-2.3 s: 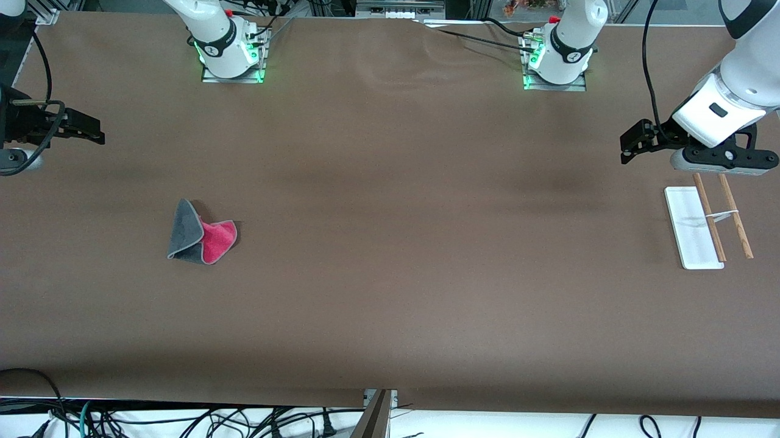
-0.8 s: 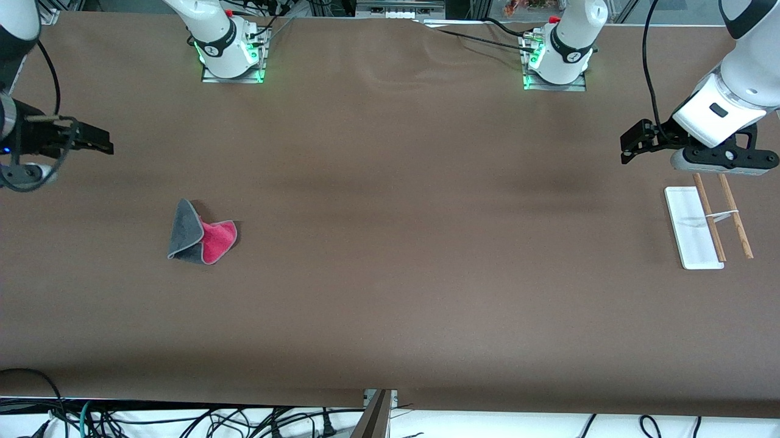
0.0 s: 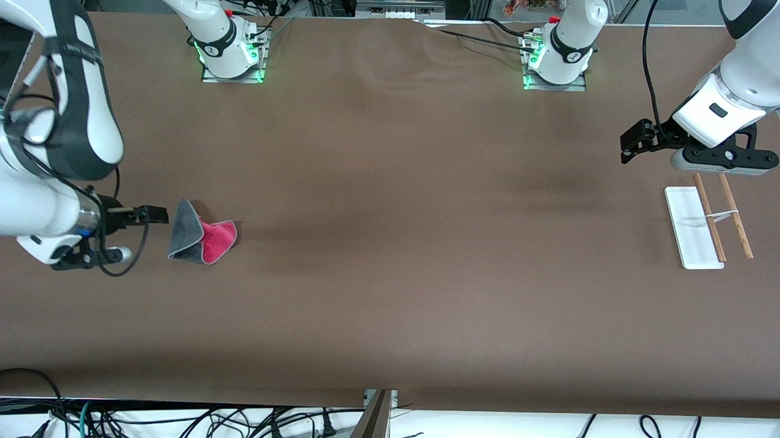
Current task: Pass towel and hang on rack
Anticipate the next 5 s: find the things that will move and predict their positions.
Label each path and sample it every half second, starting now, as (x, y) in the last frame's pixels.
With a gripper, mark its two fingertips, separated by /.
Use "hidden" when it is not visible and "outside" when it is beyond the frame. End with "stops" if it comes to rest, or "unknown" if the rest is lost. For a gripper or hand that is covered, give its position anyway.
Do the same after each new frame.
robot's right gripper: (127, 225)/(165, 220) (159, 253)/(195, 248) (174, 261)/(207, 255) (178, 253)/(210, 246) (172, 250)/(204, 242) (170, 246)/(202, 239) (164, 245)/(198, 238) (167, 242)/(200, 235) (173, 240)/(195, 236) (179, 239)/(190, 237) (185, 238)/(185, 238)

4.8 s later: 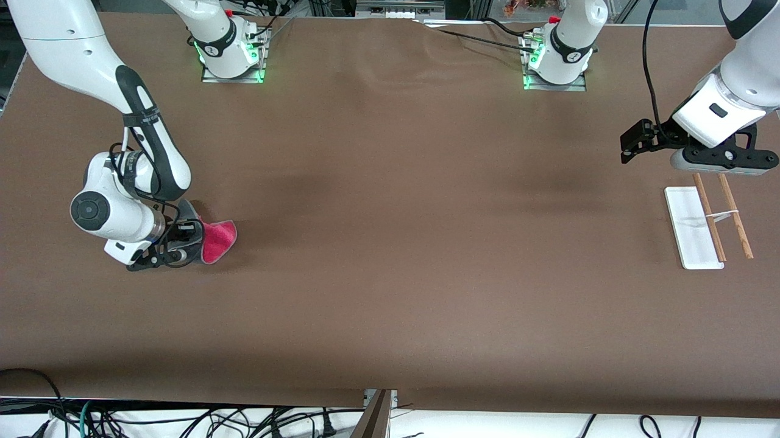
grey and pink towel: (202, 235) (202, 235) (202, 235) (202, 235) (202, 235) (202, 235) (202, 235) (202, 235) (202, 235) (204, 237) (219, 245)
robot's right gripper: (185, 238)/(185, 238) (182, 239)/(182, 238) (177, 240)/(180, 239) (141, 249)/(171, 242) (130, 252)/(169, 245) (152, 250)/(189, 244) (175, 247)/(208, 242) (179, 241)/(210, 235) (185, 239)/(204, 236) (195, 236)/(196, 235) (191, 238)/(192, 238)

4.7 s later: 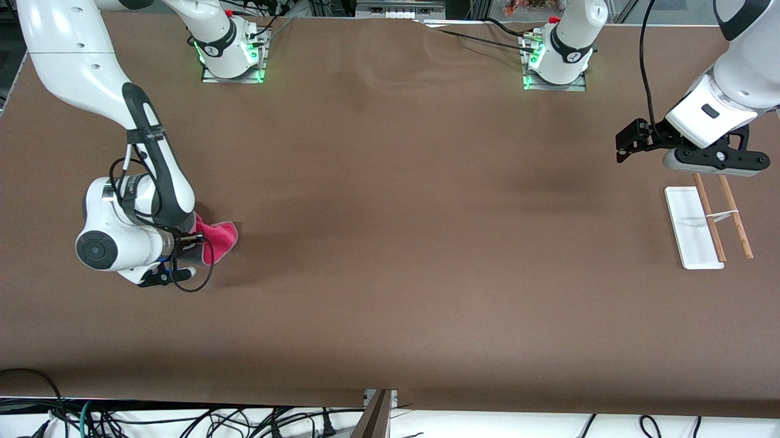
grey and pink towel: (205, 237) (225, 248) (301, 244) (375, 236) (418, 216) (434, 208) stops
robot's left gripper: (621, 155)/(669, 159) (615, 145)/(662, 153) (610, 167)/(655, 177) (583, 205)/(625, 220) (549, 198)/(576, 228) (520, 201)/(540, 234) (470, 193)/(491, 223) (448, 170)/(463, 203) (442, 168)/(451, 200) (439, 180)/(441, 190) (440, 185)/(440, 185)
robot's right gripper: (194, 238)/(194, 238) (194, 234)/(195, 234) (278, 218)/(279, 217) (368, 203)/(369, 203) (424, 178)/(425, 177) (440, 173)/(440, 172) (442, 177)/(443, 176) stops

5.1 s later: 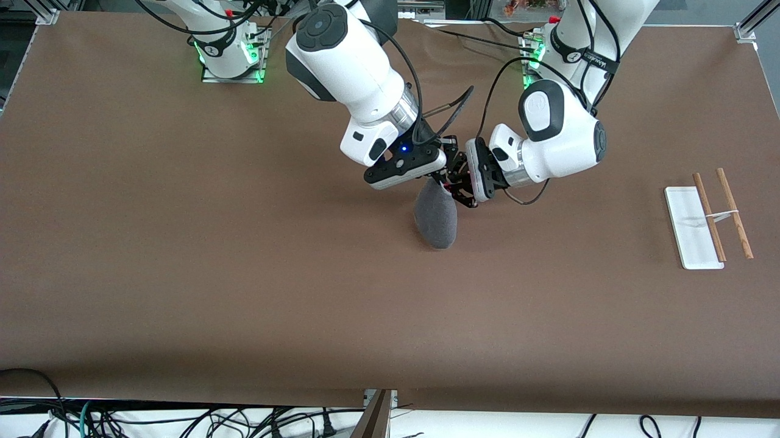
grey and pink towel: (435, 213) (438, 217) (438, 216) (461, 212) (533, 212) (627, 216) (708, 218) (723, 221) (721, 222) (718, 221) (714, 221)
robot's left gripper: (440, 185)/(441, 186) (442, 188)/(442, 188) (442, 188)/(443, 189) (464, 191)/(464, 191) (554, 188)/(554, 189) (676, 199)/(677, 200) (758, 186)/(759, 187) outside (776, 202)/(777, 202) (765, 196)/(777, 210) outside
robot's right gripper: (442, 180)/(443, 179) (442, 180)/(443, 179) (427, 184)/(455, 174) (404, 193)/(447, 180) (314, 222)/(357, 216) (179, 225)/(225, 219) (80, 194)/(131, 189) (36, 169)/(90, 169) (44, 156)/(97, 158) stops

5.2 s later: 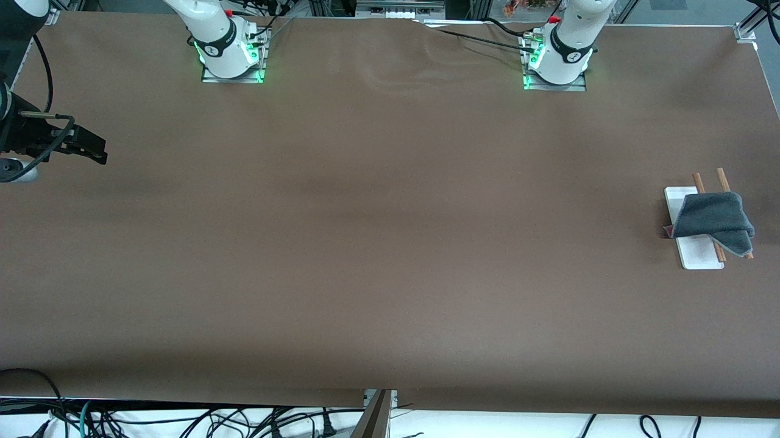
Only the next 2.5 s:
robot's left gripper: outside outside (739, 199)/outside (642, 169)/(691, 175) (635, 150)/(683, 151) (640, 168)/(687, 170)

